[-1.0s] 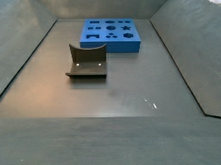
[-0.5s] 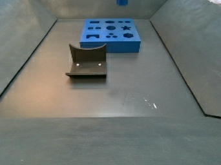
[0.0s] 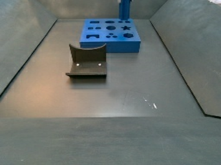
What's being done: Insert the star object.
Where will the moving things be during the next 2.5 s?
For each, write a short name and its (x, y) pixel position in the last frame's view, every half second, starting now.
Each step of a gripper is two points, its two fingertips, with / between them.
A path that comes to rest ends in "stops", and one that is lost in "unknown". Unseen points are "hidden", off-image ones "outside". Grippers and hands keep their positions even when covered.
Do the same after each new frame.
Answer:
blue star-shaped peg: (125, 8) (126, 14) (126, 16) (126, 19) (127, 22) (127, 25)
robot gripper: (119, 2)/(131, 1) (122, 11)/(133, 9) (122, 13)/(133, 11) (122, 17)/(133, 15) (122, 21)/(133, 19) (122, 24)/(133, 22)

